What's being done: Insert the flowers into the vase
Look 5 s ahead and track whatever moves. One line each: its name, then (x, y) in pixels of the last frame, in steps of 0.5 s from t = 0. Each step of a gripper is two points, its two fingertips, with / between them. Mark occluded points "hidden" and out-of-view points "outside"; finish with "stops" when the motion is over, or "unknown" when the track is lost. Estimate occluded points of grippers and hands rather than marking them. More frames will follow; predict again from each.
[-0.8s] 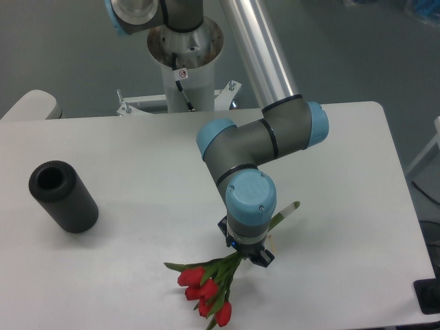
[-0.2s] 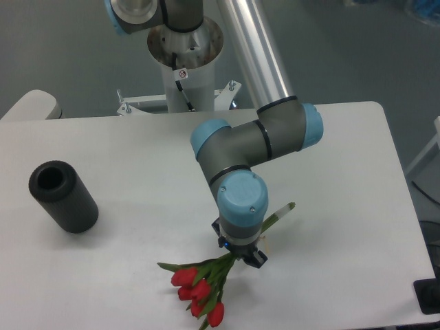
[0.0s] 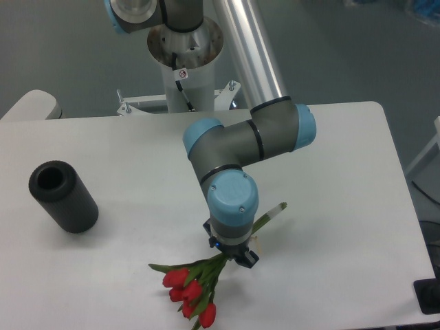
red tulip bouquet: (203, 278) (161, 280) (82, 278) (54, 232) (25, 185) (8, 159) (4, 157) (5, 155) (12, 154) (19, 165) (24, 171)
gripper: (230, 255)/(229, 254) (197, 255)/(197, 255) (117, 255)/(117, 255) (63, 232)/(63, 232) (27, 185)/(27, 185) outside outside outside (20, 177)/(19, 166) (38, 195)/(33, 170) (62, 202)/(53, 166)

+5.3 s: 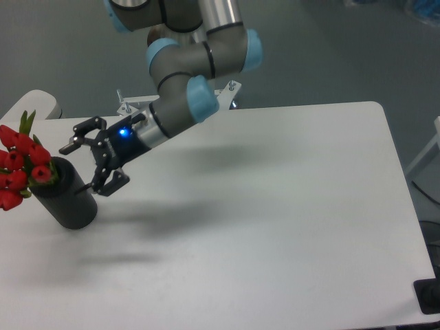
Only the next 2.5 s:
gripper: (77, 193)/(63, 154) (103, 182)/(84, 146) (156, 213)/(130, 178) (241, 241)/(210, 213) (276, 259)/(244, 232) (289, 257)/(262, 227)

